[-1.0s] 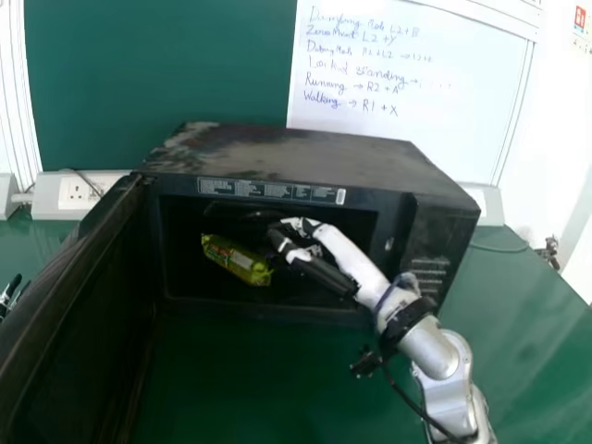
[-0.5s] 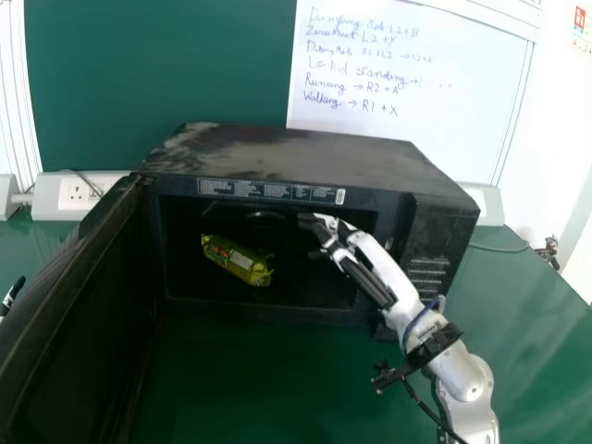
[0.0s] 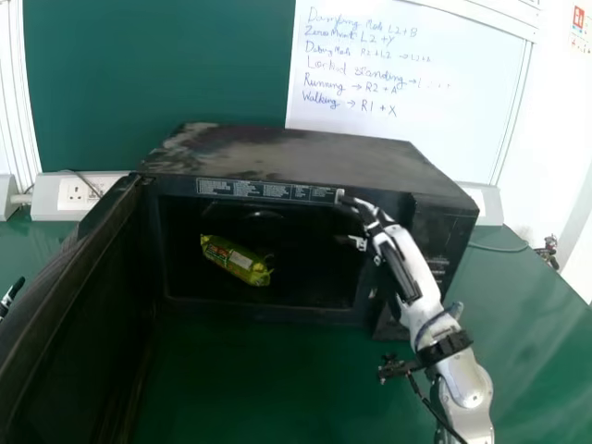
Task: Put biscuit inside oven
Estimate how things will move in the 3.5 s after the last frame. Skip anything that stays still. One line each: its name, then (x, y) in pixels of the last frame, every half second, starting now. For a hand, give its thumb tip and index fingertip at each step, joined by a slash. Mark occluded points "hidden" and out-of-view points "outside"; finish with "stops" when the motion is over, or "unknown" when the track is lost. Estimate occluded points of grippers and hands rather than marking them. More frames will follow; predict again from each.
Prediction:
black microwave door: (76, 333) (76, 333) (76, 333) (76, 333) (76, 333) (109, 334) (201, 314) (263, 280)
left robot hand: (22, 279)/(45, 286) (25, 279)/(48, 286) (29, 277)/(52, 285) (24, 283)/(51, 291) (22, 294)/(53, 300) (46, 294)/(85, 295) (78, 290)/(129, 287) (117, 280)/(168, 277)
right robot hand: (357, 204)/(339, 200) (400, 191)/(363, 203) (418, 202)/(391, 234) (444, 208)/(420, 240) (469, 214)/(446, 246) (475, 213)/(452, 245) stops

